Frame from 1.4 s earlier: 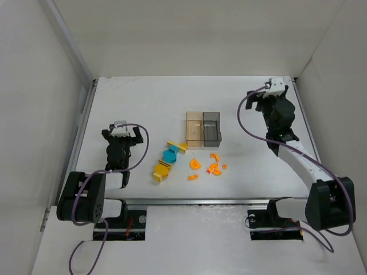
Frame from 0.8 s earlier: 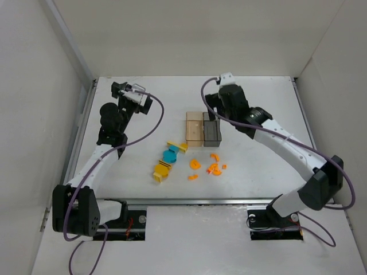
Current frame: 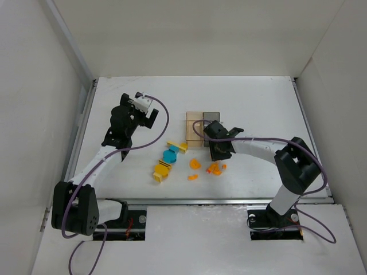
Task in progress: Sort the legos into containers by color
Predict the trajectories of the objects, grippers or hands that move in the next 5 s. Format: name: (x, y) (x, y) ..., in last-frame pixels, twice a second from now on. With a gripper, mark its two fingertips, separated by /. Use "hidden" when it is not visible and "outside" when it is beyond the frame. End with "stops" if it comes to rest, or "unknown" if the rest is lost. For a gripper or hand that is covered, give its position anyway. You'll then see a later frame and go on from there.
robot's left gripper: (133, 101)/(153, 111) (133, 102)/(153, 112) (135, 103)/(154, 113) (135, 104)/(155, 113) (137, 107)/(156, 117) stops
robot's right gripper: (215, 160)/(220, 159) (216, 158)/(216, 158) (192, 122)/(193, 122) (193, 129)/(201, 126) (194, 123)/(202, 120) (193, 130)/(196, 129) (192, 133)/(208, 126) (207, 154)/(215, 152) (209, 157)/(215, 156) (204, 157)/(206, 157) (186, 124)/(188, 124)

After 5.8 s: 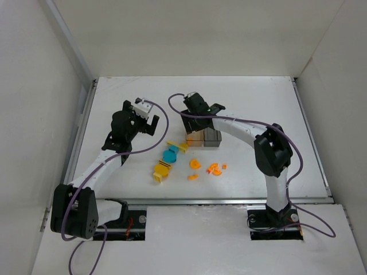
small square orange lego: (224, 167) (224, 167) (224, 167) (224, 167) (224, 167) (224, 166) (222, 164) hidden hidden hidden (197, 124)
robot's left gripper: (137, 109)/(156, 119) (137, 111)/(156, 121) (137, 111)/(156, 121) (139, 112)/(158, 122) (140, 113)/(159, 124) (140, 113)/(159, 124) (140, 113)/(159, 124) (140, 112)/(158, 123) (140, 113)/(158, 123) (141, 113)/(159, 124) (155, 116)/(170, 129)
robot's right gripper: (189, 130)/(201, 126) (192, 129)/(195, 128) (193, 132)/(207, 127) (220, 164)/(230, 164) (220, 163)/(227, 164) (223, 166)/(225, 167) (211, 150)/(213, 150) (193, 124)/(195, 124) (190, 125)/(198, 124) (194, 128)/(204, 126) (209, 157)/(221, 155)

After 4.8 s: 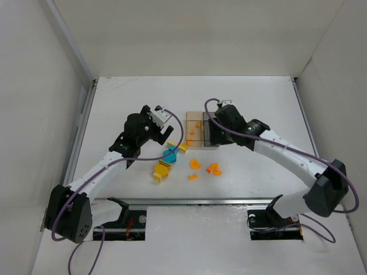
large round orange lego: (195, 164) (195, 164) (195, 164) (195, 164) (194, 165) (188, 142) (193, 132) stops
robot's left gripper: (153, 116)/(168, 129) (138, 123)/(159, 133) (121, 128)/(145, 133) (121, 129)/(144, 134) (121, 129)/(144, 134) (124, 130)/(146, 135) (127, 126)/(149, 132) (126, 124)/(148, 131) (126, 124)/(147, 130) (155, 124)/(168, 143) (192, 166)/(191, 181)
robot's right gripper: (210, 140)/(222, 138) (199, 163)/(215, 156) (189, 166)/(202, 157) (188, 169)/(197, 162) (188, 167)/(194, 163) (182, 136)/(189, 133) (193, 128)/(200, 126) (190, 129)/(196, 128) (184, 131)/(198, 127) (202, 128)/(220, 126) (216, 145)/(235, 145)

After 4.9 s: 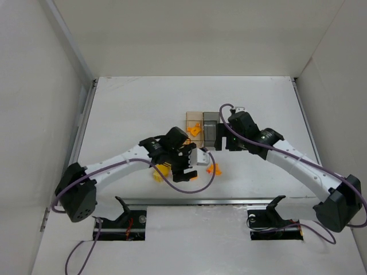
oblong orange lego: (193, 177) hidden (196, 179) (196, 159) (196, 128) (192, 140) stops
robot's left gripper: (189, 162)/(189, 180) (193, 176)/(193, 184) (196, 178)/(196, 180) (194, 148)/(194, 149) (192, 126)/(194, 128) (186, 119)/(198, 130) (153, 117)/(169, 124) (146, 120)/(162, 126) stops
robot's right gripper: (215, 145)/(233, 145) (219, 143)/(238, 144) (220, 144)/(239, 145) (223, 145)/(241, 146) (222, 146)/(240, 148) (220, 149)/(237, 149) (215, 164)/(224, 163) (214, 177)/(226, 176) (212, 174)/(221, 173) (215, 172)/(216, 172) (211, 172)/(220, 170)

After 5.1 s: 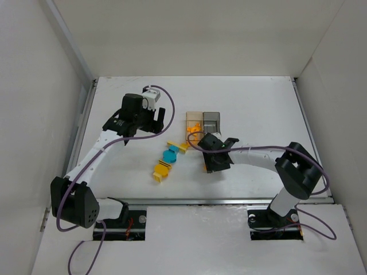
robot's right gripper: (210, 171)/(220, 169) (210, 168)/(214, 167) (214, 168)/(216, 168) (192, 128)/(194, 127) (192, 131)/(198, 128) (192, 131)/(204, 127) (216, 158)/(222, 158) (219, 161)/(223, 162) (216, 163)/(221, 164) (218, 164)/(219, 164) (206, 144)/(208, 144)

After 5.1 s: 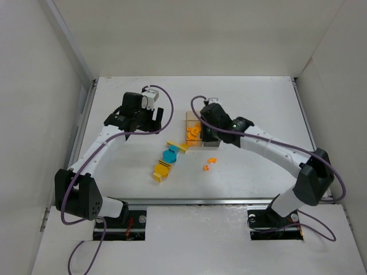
orange arch lego: (212, 160) (212, 160) (212, 160) (212, 160) (212, 160) (213, 161) (213, 161) hidden (193, 136) stops
robot's left gripper: (144, 122)/(160, 127) (140, 121)/(156, 125) (139, 121)/(156, 126) (139, 121)/(156, 126) (141, 121)/(157, 126) (140, 120)/(157, 125) (140, 120)/(156, 125) (140, 120)/(156, 125) (135, 121)/(151, 125) (133, 122)/(150, 125) (137, 121)/(153, 125)
robot's right gripper: (202, 136)/(204, 136) (196, 126)/(197, 126) (193, 126)/(198, 125) (197, 129)/(203, 127) (210, 160)/(223, 158) (208, 162)/(219, 160) (209, 162)/(216, 160) (202, 158)/(210, 156) (187, 132)/(195, 130) (188, 133)/(201, 129) (200, 133)/(206, 132)

